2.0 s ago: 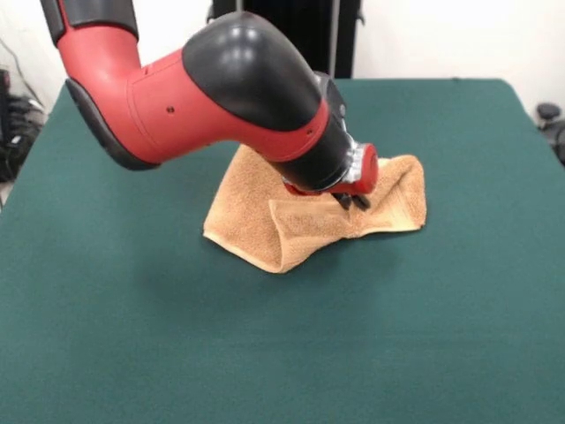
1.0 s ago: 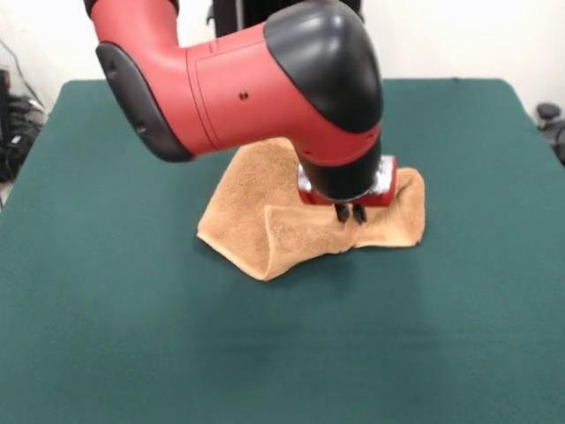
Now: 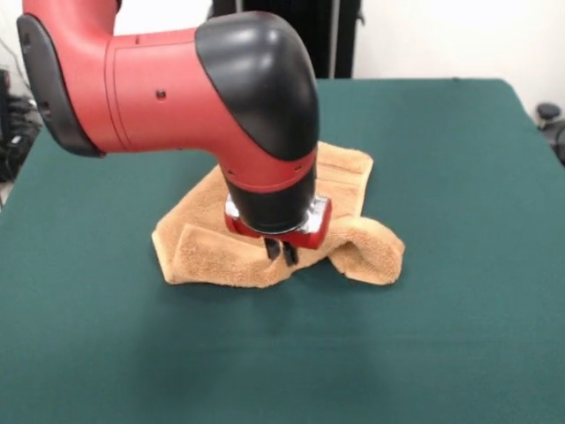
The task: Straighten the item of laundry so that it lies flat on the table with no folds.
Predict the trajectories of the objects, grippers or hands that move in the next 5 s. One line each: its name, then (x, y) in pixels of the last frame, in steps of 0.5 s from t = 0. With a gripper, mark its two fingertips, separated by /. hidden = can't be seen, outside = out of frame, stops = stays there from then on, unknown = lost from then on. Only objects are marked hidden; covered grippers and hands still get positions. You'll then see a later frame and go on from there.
orange towel: (280, 219) (273, 218) (268, 218) (264, 223) (254, 233) (253, 232) (252, 235) (252, 232) (252, 232) (252, 232) (252, 227)
gripper: (294, 257)/(294, 257) (275, 255)/(275, 255) (264, 255)/(264, 255) (258, 269)/(258, 269) (249, 285)/(249, 285) (248, 281)/(248, 281) (243, 286)/(243, 286) (243, 277)/(243, 277) (243, 275)/(243, 275) (243, 275)/(243, 275) (243, 265)/(243, 265)

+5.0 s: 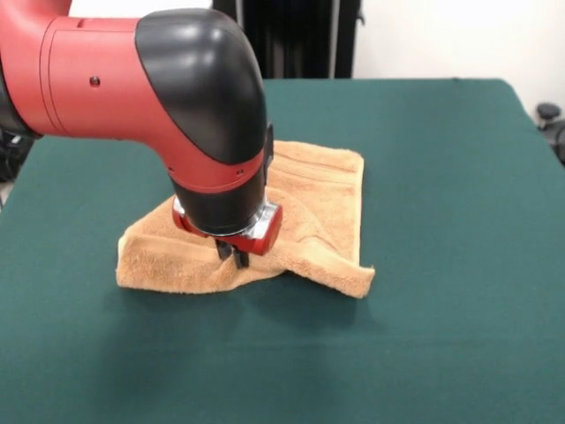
orange towel: (252, 226) (252, 223) (243, 224) (238, 216) (234, 217) (230, 223) (225, 229) (223, 232) (219, 237) (213, 246) (207, 259)
gripper: (244, 260)/(244, 260) (241, 240)/(241, 240) (224, 248)/(224, 248) (214, 225)/(214, 225) (206, 229)/(206, 229) (194, 262)/(194, 262) (185, 270)/(185, 270) (183, 271)/(183, 271) (178, 279)/(178, 279) (174, 294)/(174, 294) (171, 307)/(171, 307)

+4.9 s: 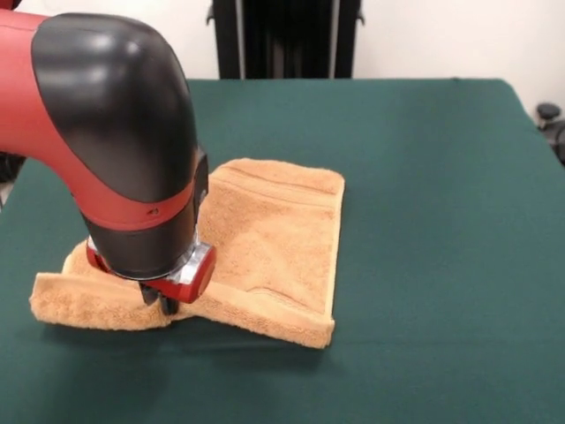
orange towel: (207, 255) (206, 276) (206, 289) (206, 289) (206, 289) (206, 289) (204, 288) stops
gripper: (171, 306)/(171, 306) (177, 323)/(137, 307) (146, 328)/(103, 311) (179, 330)/(141, 315) (234, 302)/(202, 291) (270, 244)/(240, 235) (269, 233)/(239, 224) (208, 208)/(175, 196) (129, 207)/(91, 190) (68, 288)/(21, 271) (126, 252)/(88, 238)

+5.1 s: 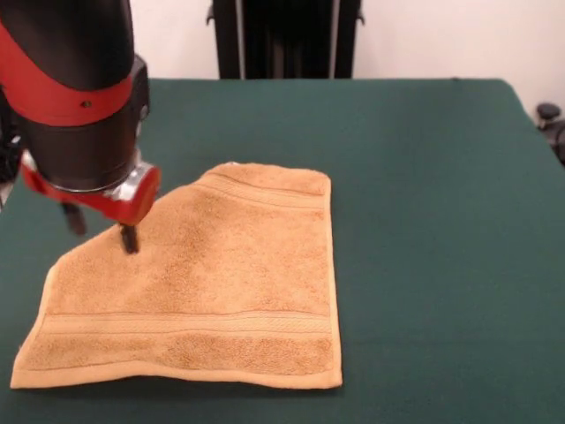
orange towel: (200, 286) (200, 286) (201, 285) (204, 282) (206, 281) (206, 280) (202, 278) (197, 277) (192, 276) (186, 281) (174, 298)
gripper: (117, 258)/(79, 243) (169, 227)/(134, 214) (199, 242)/(166, 236) (222, 241)/(192, 238) (245, 210)/(216, 208) (248, 205)/(218, 203) (243, 208)/(214, 206) (224, 210)/(194, 207) (213, 210)/(182, 206) (207, 219)/(179, 215) (176, 231)/(176, 231)

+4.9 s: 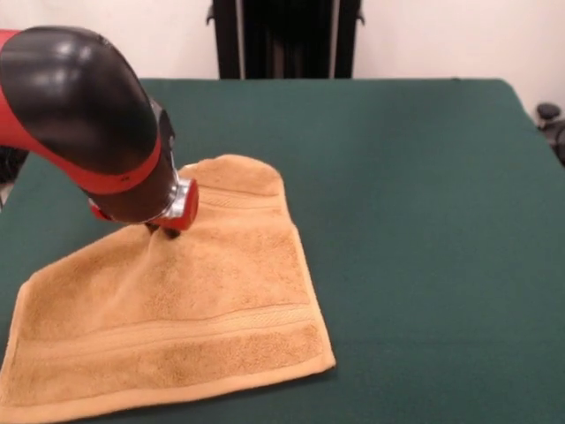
orange towel: (173, 294) (176, 314) (234, 290) (275, 276) stops
gripper: (176, 231)/(176, 231) (187, 243)/(187, 243) (288, 202)/(288, 202) (330, 185)/(326, 184) (341, 188)/(311, 177) (337, 195)/(308, 183) (334, 152)/(308, 141) (328, 129)/(305, 118) (332, 113)/(310, 102) (276, 182)/(248, 171) (240, 203)/(211, 191)

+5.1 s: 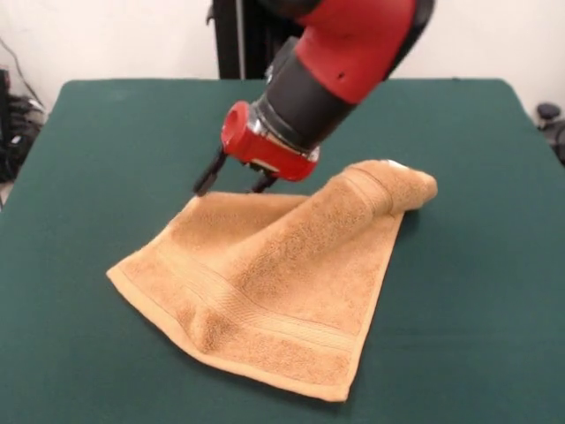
orange towel: (276, 276) (271, 277) (271, 277) (271, 277) (272, 277) (281, 277) (282, 278) (282, 278) (286, 273) (304, 245) (317, 234)
gripper: (240, 203)/(211, 191) (177, 187)/(141, 163) (97, 168)/(56, 138) (89, 241)/(65, 222) (142, 261)/(127, 244) (247, 251)/(227, 237) (269, 252)/(248, 239) (270, 253)/(248, 240) (269, 250)/(251, 238) (286, 215)/(271, 203) (316, 194)/(297, 183)

